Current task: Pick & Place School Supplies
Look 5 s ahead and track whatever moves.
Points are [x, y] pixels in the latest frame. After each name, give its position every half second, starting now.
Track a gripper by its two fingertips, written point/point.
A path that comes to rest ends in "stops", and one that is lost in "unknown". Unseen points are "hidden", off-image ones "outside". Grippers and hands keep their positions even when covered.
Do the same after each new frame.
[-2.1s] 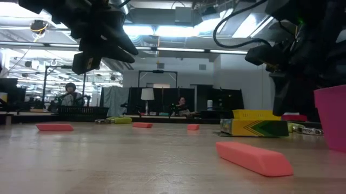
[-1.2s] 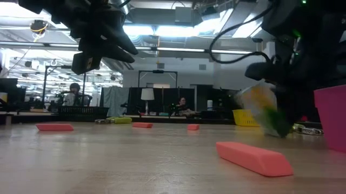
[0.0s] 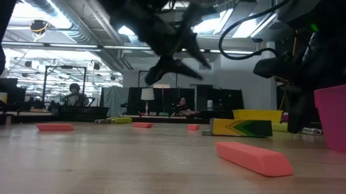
yellow and green crayon box: [241, 128] [241, 128] [241, 128] [246, 122] [251, 114] [249, 116] [250, 116] [249, 117] [248, 118] [249, 116] [250, 110]
robot's left gripper: [202, 78]/[209, 69] [182, 96]/[190, 90] [170, 104]/[178, 99] [164, 108]/[171, 103] [195, 85]/[203, 75] [192, 89]/[200, 80] [191, 107]/[201, 98] [199, 105]/[208, 95] [212, 112]/[220, 102] [211, 110]/[212, 110] [220, 88]/[220, 88]
robot's right gripper: [291, 130]/[291, 130] [266, 106]/[266, 106] [260, 107]/[260, 107] [266, 120]/[266, 120] [274, 123]/[274, 123] [273, 123]/[273, 123] [273, 123]/[273, 123] [273, 122]/[273, 122] [274, 122]/[274, 122] [268, 116]/[268, 116] [261, 56]/[263, 59]

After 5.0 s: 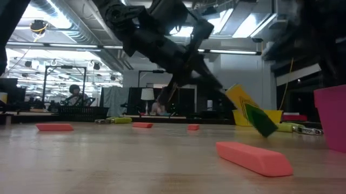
yellow and green crayon box: [250, 110] [264, 44] [305, 10] hidden hidden hidden hidden hidden hidden hidden hidden
robot's left gripper: [220, 88]/[220, 88] [242, 16]/[242, 16] outside outside outside outside outside [242, 44]/[253, 31] [136, 31]/[141, 31] [125, 84]/[133, 82] [150, 94]/[149, 94]
robot's right gripper: [261, 56]/[263, 59] [269, 3]/[270, 7] outside outside outside outside outside outside outside outside outside

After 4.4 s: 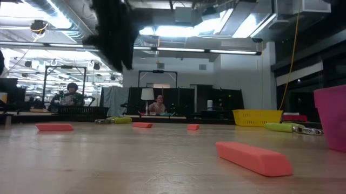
pink eraser: [142, 125] [142, 125] [142, 125] [143, 123] [145, 121] [144, 112] [120, 93] [95, 96] hidden hidden hidden
robot's left gripper: [121, 72]/[129, 70] [149, 97]/[151, 96] [147, 99]/[138, 101] [147, 117]/[137, 118] [145, 128]/[139, 129] [153, 110]/[153, 110] [119, 92]/[121, 92] [99, 93]/[101, 93] [85, 104]/[91, 106] [101, 97]/[108, 94] [75, 89]/[72, 86]

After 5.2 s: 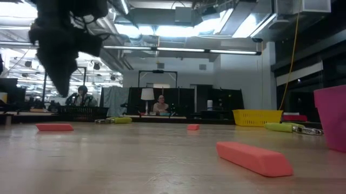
pink eraser: [55, 127] [55, 127] [59, 125] [67, 122] [75, 117] [110, 76] [92, 87] [90, 102] hidden hidden hidden
robot's left gripper: [66, 96]/[63, 94] [57, 112]/[50, 109] [57, 128]/[50, 127] [67, 129]/[63, 130] [76, 122]/[76, 122] [109, 79]/[111, 79] [92, 87]/[93, 87] [93, 104]/[97, 105] [136, 89]/[139, 87] [172, 102]/[174, 100] [189, 116]/[195, 112]

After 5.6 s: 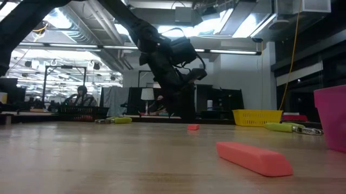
pink eraser: [193, 127] [193, 127] [193, 127] [193, 127] [193, 127] [192, 127] [185, 125] [159, 112] [126, 98] [103, 100] [95, 102]
robot's left gripper: [189, 121]/[194, 118] [192, 122]/[196, 119] [175, 130]/[179, 128] [184, 121]/[188, 118] [189, 114]/[196, 113] [186, 126]/[196, 125] [181, 133]/[185, 134] [163, 111]/[166, 112] [120, 92]/[123, 94] [92, 94]/[95, 95] [94, 102]/[99, 103]

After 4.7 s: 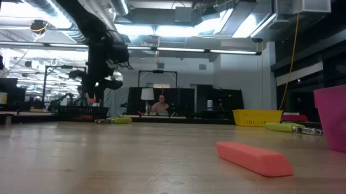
robot's left gripper: [93, 100]/[97, 101] [95, 102]/[100, 103] [106, 103]/[112, 103] [156, 61]/[154, 53] [168, 51]/[158, 48] [197, 83]/[180, 83] [211, 107]/[192, 110] [230, 128]/[210, 133] [234, 147]/[211, 154] [234, 147]/[215, 151] [243, 157]/[230, 161]

